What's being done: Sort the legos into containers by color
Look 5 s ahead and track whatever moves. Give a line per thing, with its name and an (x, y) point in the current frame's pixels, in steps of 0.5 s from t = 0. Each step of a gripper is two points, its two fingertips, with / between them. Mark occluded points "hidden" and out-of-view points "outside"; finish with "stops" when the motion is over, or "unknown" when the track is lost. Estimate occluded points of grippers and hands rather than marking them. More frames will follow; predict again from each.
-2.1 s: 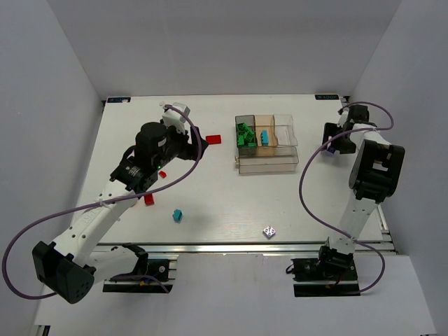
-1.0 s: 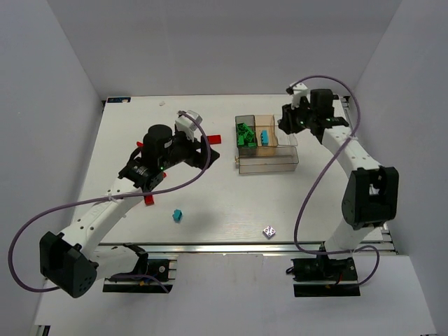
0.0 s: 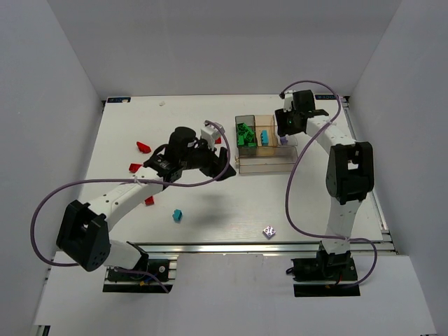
teal lego brick: (178, 216) (178, 216) (178, 216) (181, 213) (196, 196) (249, 143) (262, 134) stops
square lavender lego brick: (269, 232) (269, 232) (269, 232) (269, 232) (269, 232) (269, 232) (269, 232) (269, 232) (269, 232) (267, 230) (270, 206)
robot's left gripper: (223, 163)/(236, 172) (199, 175)/(205, 176) (166, 199)/(185, 199) (171, 211)/(183, 212) (194, 194)/(200, 195) (251, 136)/(256, 137) (262, 127)/(267, 128) (262, 123)/(274, 124) (213, 124)/(231, 129) (156, 159)/(180, 161) (151, 163)/(176, 163)
robot's right gripper: (279, 133)/(289, 131) (271, 161)/(276, 151) (262, 213)/(260, 191) (262, 207)/(262, 185) (274, 174)/(278, 167) (280, 171)/(280, 171) (279, 176)/(282, 172) (273, 193)/(279, 175) (278, 233)/(269, 212) (272, 238)/(265, 227) (263, 205)/(263, 196)

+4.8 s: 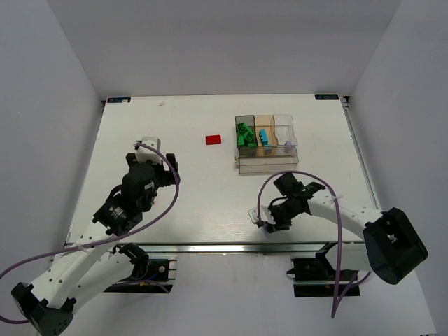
square lavender lego brick: (266, 230) (277, 165) (282, 133) (281, 129) stops
chunky red lego brick: hidden hidden hidden hidden (149, 200) (149, 200) (150, 199) (185, 174) (237, 162) (242, 159) (244, 158)
robot's left gripper: (151, 162)/(176, 162) (153, 164)/(177, 165) (153, 164)/(177, 165) (163, 166)/(172, 166) (150, 185)/(170, 179) (137, 201)/(156, 191) (146, 201)/(154, 197) (182, 172)/(189, 170) (243, 162)/(250, 163) (247, 148)/(258, 149) (233, 149)/(233, 149)
robot's right gripper: (269, 231)/(265, 223) (276, 149)/(280, 142) (282, 138)/(289, 134) (282, 134)/(294, 128) (275, 145)/(283, 135) (273, 160)/(280, 149) (275, 161)/(282, 150) (279, 159)/(279, 158) (288, 153)/(288, 153) (287, 155)/(290, 151) (270, 157)/(276, 147)

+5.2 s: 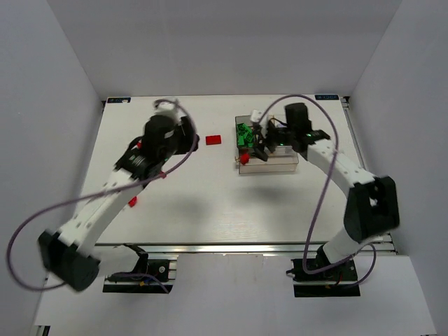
long rectangular red lego brick: (214, 139) (214, 139) (213, 140) (213, 143) (217, 147) (254, 152) (260, 157) (261, 162) stops
rectangular red lego brick: hidden hidden hidden hidden hidden hidden hidden (137, 168) hidden (137, 168) (150, 160)
robot's left gripper: (185, 139)/(199, 138) (141, 175)/(162, 169) (137, 174)/(158, 167) (137, 174)/(158, 167) (138, 176)/(159, 170) (140, 178)/(163, 172) (141, 180)/(163, 174) (153, 180)/(153, 180) (138, 184)/(154, 172) (136, 174)/(146, 163) (137, 174)/(143, 169)
robot's right gripper: (246, 153)/(250, 134) (214, 150)/(213, 131) (209, 148)/(211, 131) (211, 147)/(211, 141) (213, 148)/(213, 141) (257, 157)/(259, 150) (259, 160)/(262, 148) (267, 148)/(272, 141) (262, 169)/(273, 152) (266, 169)/(278, 152) (269, 169)/(280, 154)

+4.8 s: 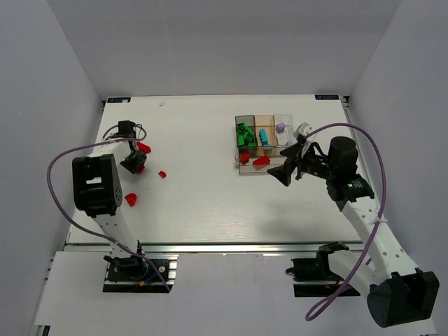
rectangular red lego brick: (137, 168) (173, 145) (239, 149) (254, 146) (256, 155) (256, 159) stops
sloped red lego brick: (143, 147) hidden (143, 147) (143, 147) (143, 147) (143, 147) (143, 147) (145, 148) (197, 134) (243, 145) (264, 152)
robot's left gripper: (136, 171)/(141, 166) (173, 153)/(179, 150) (235, 154)/(241, 157) (249, 146)/(255, 149) (248, 146)/(258, 152) (194, 127)/(197, 126) (146, 155)/(161, 144) (142, 152)/(147, 147) (192, 138)/(197, 137) (251, 155)/(254, 157) (255, 151)/(262, 155)
robot's right gripper: (267, 169)/(279, 153) (277, 161)/(277, 161) (284, 157)/(284, 157) (289, 156)/(289, 156) (291, 156)/(291, 156) (284, 165)/(291, 157) (284, 165)/(291, 157) stops

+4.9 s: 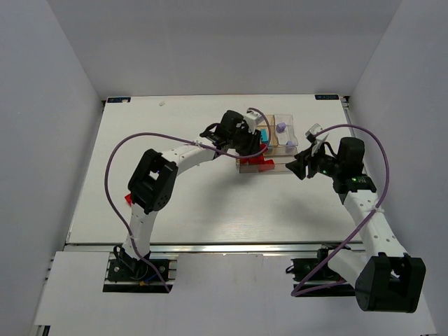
sloped red lego brick: (263, 150) (266, 160) hidden (267, 163) stops
tiny red lego piece: hidden hidden (162, 174) hidden hidden (166, 175) (197, 144) hidden hidden (286, 165) hidden
robot's left gripper: (256, 150)/(262, 154) (244, 151)/(244, 151) (136, 166)/(155, 160) (107, 180)/(125, 168) (106, 181)/(123, 168) (108, 180)/(126, 168) (136, 181)/(156, 170) (142, 188)/(163, 176) (132, 191)/(151, 177) (127, 203)/(142, 186) (126, 210)/(140, 194)
robot's right gripper: (286, 164)/(294, 156) (277, 170)/(282, 161) (210, 173)/(215, 160) (165, 182)/(175, 170) (161, 180)/(170, 169) (164, 174)/(165, 172) (213, 141)/(214, 138) (264, 162)/(266, 160) (261, 163)/(268, 151) (266, 158)/(274, 144) (270, 174)/(278, 160)

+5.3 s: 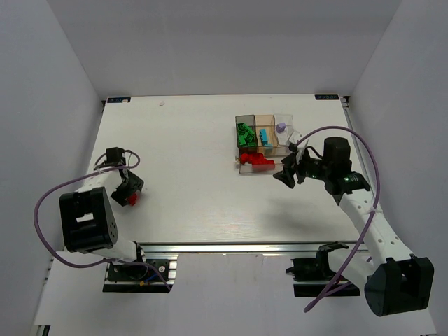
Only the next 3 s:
rounded red lego piece: (131, 200) (151, 190) (208, 168) (246, 153) (247, 154) stops
robot's left gripper: (127, 203)/(138, 191) (139, 193)/(146, 186) (219, 164)/(226, 163) (249, 146)/(257, 146) (250, 150)/(260, 152) (241, 145)/(256, 150) (203, 151)/(222, 164)
robot's right gripper: (273, 174)/(281, 161) (276, 174)/(284, 161) (283, 168)/(288, 163) (287, 171)/(293, 167) (287, 171)/(295, 166) (283, 175)/(299, 164) (287, 169)/(306, 162)

